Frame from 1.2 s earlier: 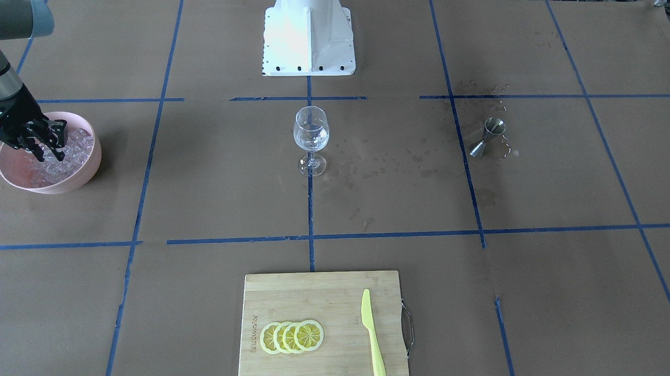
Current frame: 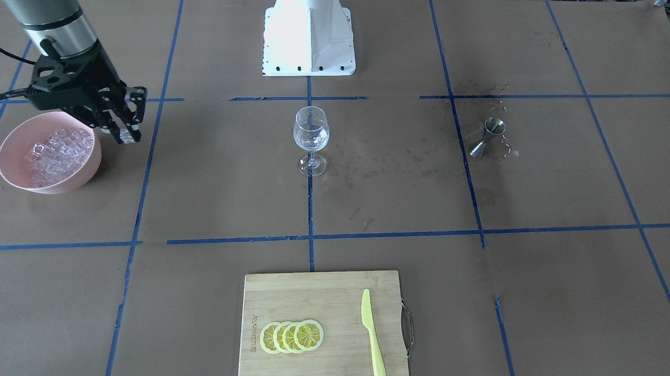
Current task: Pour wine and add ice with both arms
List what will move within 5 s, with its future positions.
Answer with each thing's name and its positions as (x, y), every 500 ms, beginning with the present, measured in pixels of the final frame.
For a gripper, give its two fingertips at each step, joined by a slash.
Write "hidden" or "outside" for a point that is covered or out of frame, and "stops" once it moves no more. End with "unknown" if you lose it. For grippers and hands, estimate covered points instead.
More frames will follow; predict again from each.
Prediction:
clear ice cube: (126, 136) (202, 119) (261, 112) (288, 120) (311, 128) (311, 131) stops
robot's right gripper: (138, 141)/(124, 143) (233, 115)/(220, 117) (309, 117)/(297, 118) (322, 115)/(309, 115) (326, 112)/(302, 113) (319, 111)/(273, 114) (194, 147)/(139, 156) (12, 173)/outside outside outside outside

